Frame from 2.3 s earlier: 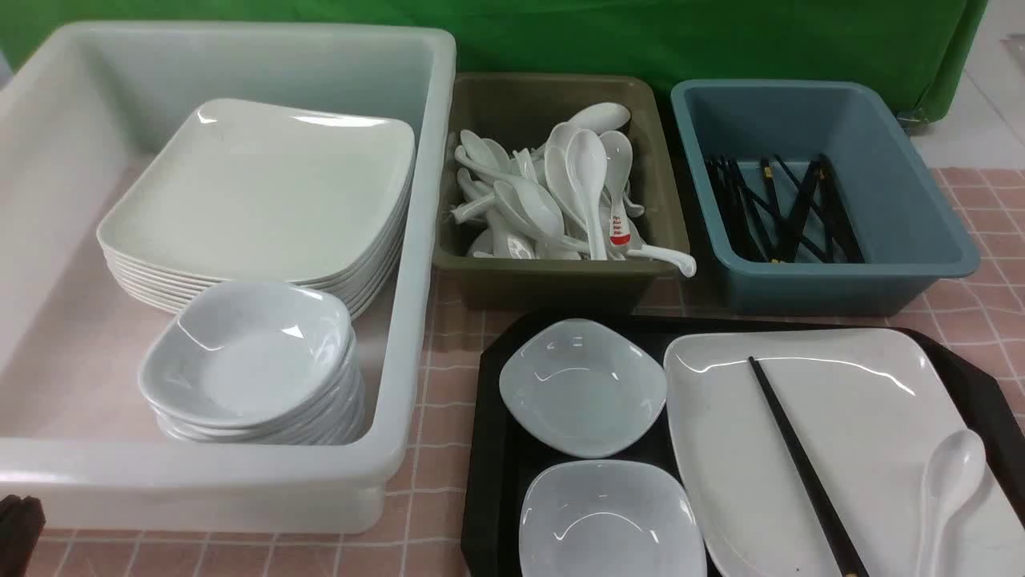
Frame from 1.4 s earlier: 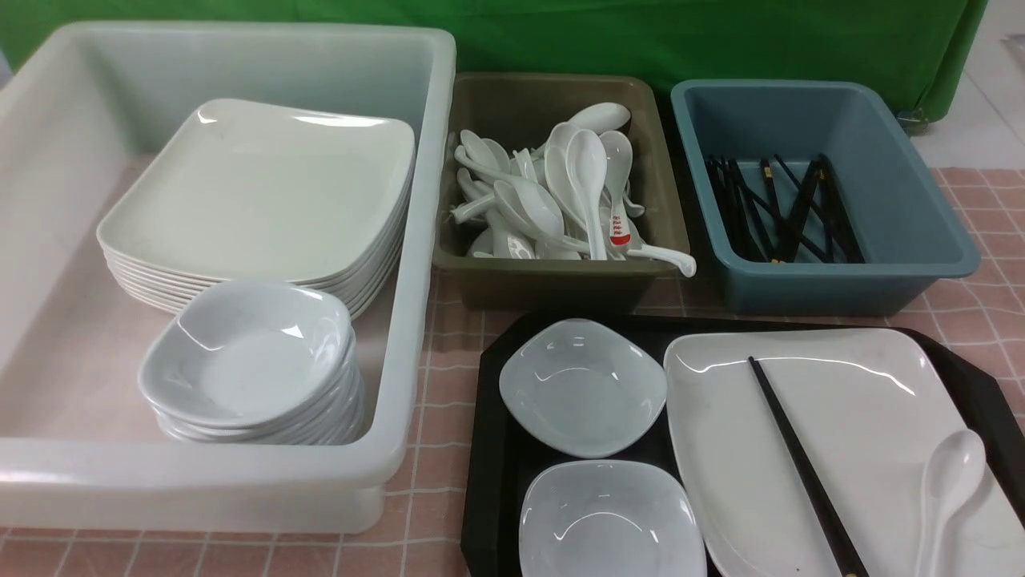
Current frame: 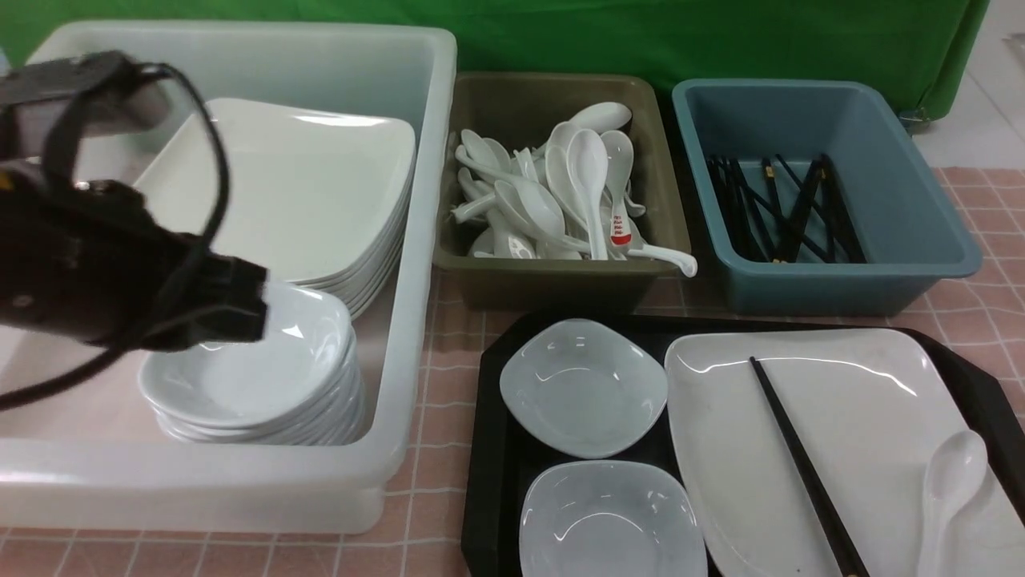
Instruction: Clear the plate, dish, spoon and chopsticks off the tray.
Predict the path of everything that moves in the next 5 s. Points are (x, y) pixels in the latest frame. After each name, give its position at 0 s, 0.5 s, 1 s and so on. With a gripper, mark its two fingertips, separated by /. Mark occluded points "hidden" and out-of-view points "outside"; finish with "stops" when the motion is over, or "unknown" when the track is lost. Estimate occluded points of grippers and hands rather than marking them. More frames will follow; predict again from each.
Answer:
black chopsticks: (810, 474) (810, 474) (811, 474) (824, 326) (842, 160) (835, 168) (800, 209) stops
white soup spoon: (948, 503) (948, 503) (948, 503) (948, 503) (948, 503) (948, 503) (948, 503) (948, 503) (929, 471) (749, 311) (604, 182)
robot's left gripper: (256, 318)/(256, 318) (587, 496)/(587, 496) (593, 527)/(593, 527) (645, 442)/(646, 443) (690, 157)/(692, 157) (653, 233)/(654, 233) (578, 293)/(579, 294) (569, 518)/(570, 519) (552, 493)/(552, 494) (487, 152)/(488, 153) (531, 270)/(532, 270)
robot's right gripper: outside (842, 437)/(884, 428) (791, 487)/(837, 475) (788, 373)/(808, 369) (865, 80)/(885, 82) (804, 165)/(844, 168) (952, 340)/(961, 340) (903, 504)/(974, 512) (890, 467)/(903, 468) (681, 101)/(691, 102) (638, 152)/(670, 155)

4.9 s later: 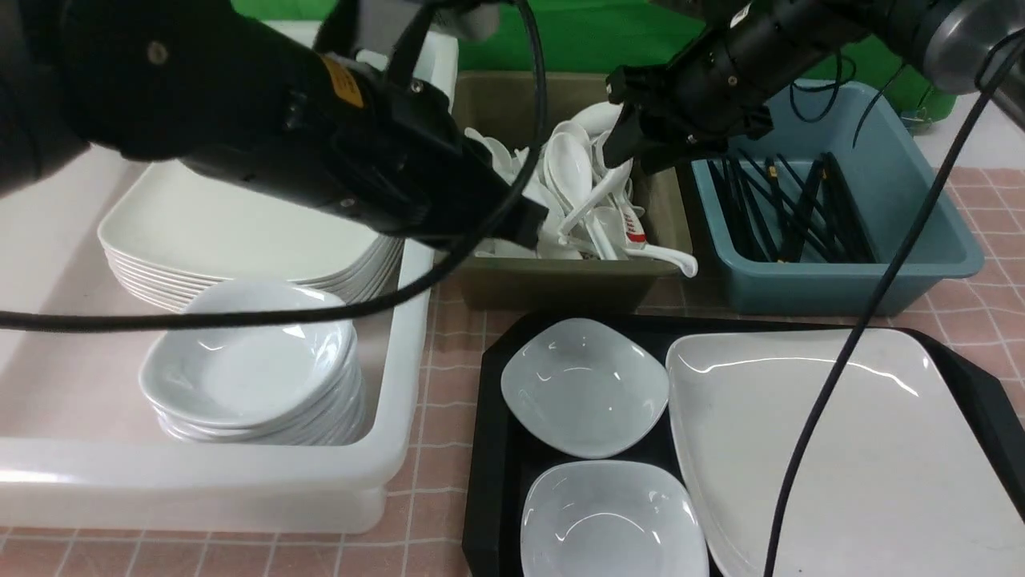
small white dish: (612, 527) (612, 527) (612, 527) (612, 527) (613, 530) (594, 444) (448, 333) (247, 297) (243, 345) stops
robot's left gripper: (500, 214)/(501, 214) (582, 455)/(583, 456) (543, 449)/(575, 476) (538, 476)/(578, 509) (549, 498)/(570, 514) (556, 425)/(559, 427) (342, 176)/(347, 176) (182, 325)/(188, 323) (127, 252)/(177, 242) (594, 376)/(602, 383) (598, 420)/(633, 480)
robot's right gripper: (622, 153)/(659, 159) (781, 115)/(785, 114) (922, 357)/(925, 355) (912, 344)/(915, 341) (908, 333)/(911, 331) (907, 333)/(911, 330) (769, 197)/(771, 194) (556, 239)/(558, 235) (714, 198)/(717, 194) (965, 283)/(969, 281) (1007, 345)/(1011, 342)

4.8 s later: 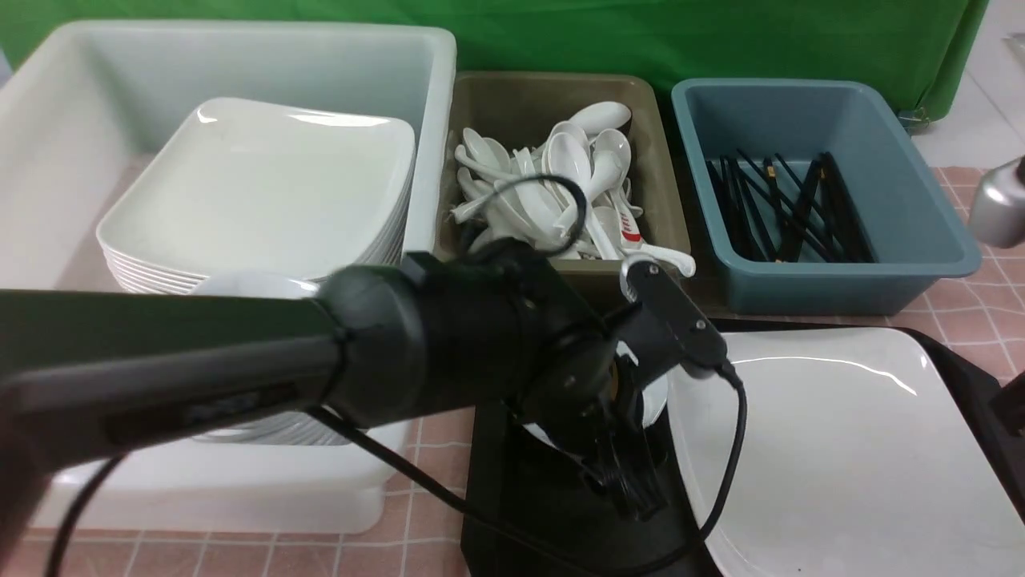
small white dish: (583, 386) (583, 386) (549, 345) (243, 115) (221, 256) (231, 329) (243, 340) stops
large white square plate: (844, 465) (844, 465) (839, 460) (839, 460) (839, 460) (839, 460) (839, 460) (839, 460) (839, 460) (839, 467) (780, 422)
robot's left gripper: (602, 418)/(635, 466) (601, 436)/(619, 465) (603, 368)/(605, 371) (281, 119)/(286, 122) (266, 322)/(270, 324) (283, 290)/(346, 324) (641, 306)/(644, 307) (655, 371)/(704, 389) (659, 364)/(712, 382) (685, 370)/(701, 373) (694, 272)/(698, 274)
robot's right gripper: (1005, 345)/(1009, 343) (944, 357)/(947, 355) (939, 284)/(942, 282) (695, 214)/(698, 212) (524, 192)/(527, 190) (633, 192)/(637, 189) outside outside (1015, 231)/(1020, 229) (1014, 218)/(1020, 217) outside

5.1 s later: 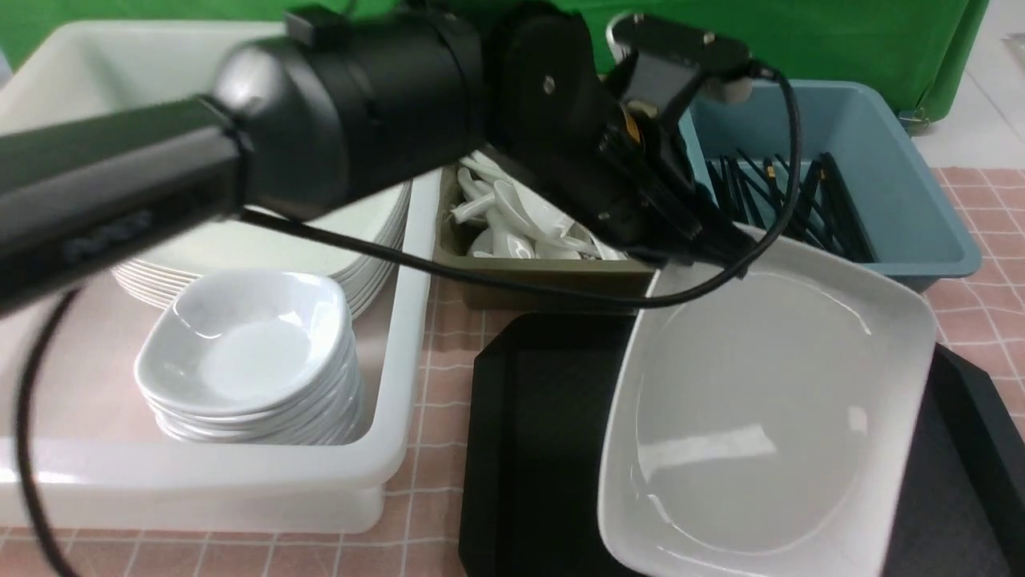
large white square plate: (766, 410) (681, 242) (385, 24) (183, 25) (244, 116) (250, 143) (255, 170) (258, 186) stops
robot's left gripper: (690, 245)/(693, 246) (596, 56)/(601, 58) outside outside (70, 73)/(73, 71) (80, 173)/(107, 157) (52, 182)/(109, 158) outside (21, 236)/(21, 236) (40, 394)/(42, 394) (28, 391)/(30, 391)
robot's right gripper: outside (1011, 80)/(1014, 79) (746, 5)/(749, 3) (568, 3)/(572, 2) (569, 47)/(573, 46) (558, 51)/(562, 50) (561, 51)/(565, 50) outside outside outside outside

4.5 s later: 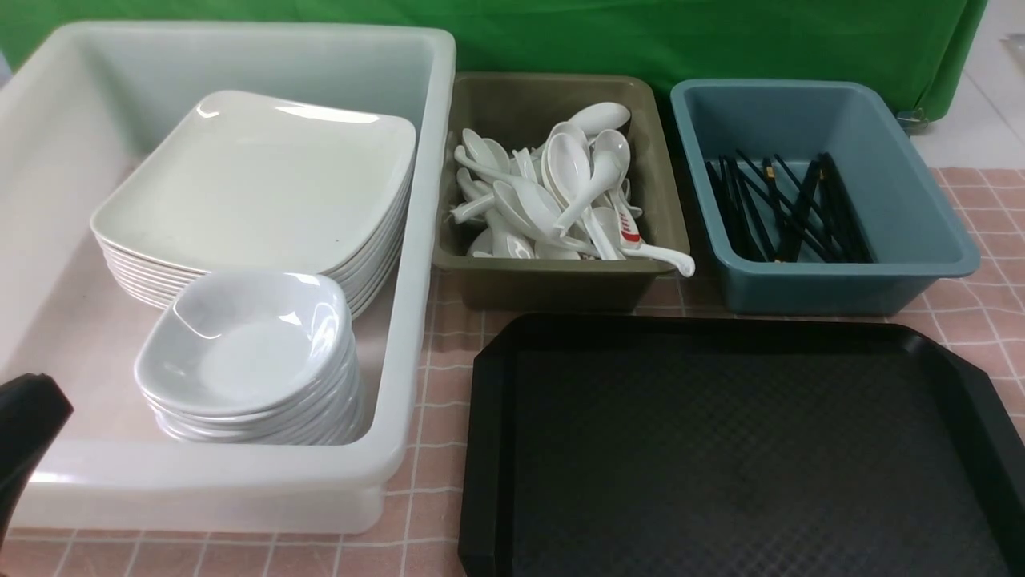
robot's left gripper: (40, 394)/(42, 394) (28, 391)/(30, 391) outside (0, 508)/(3, 508) stops

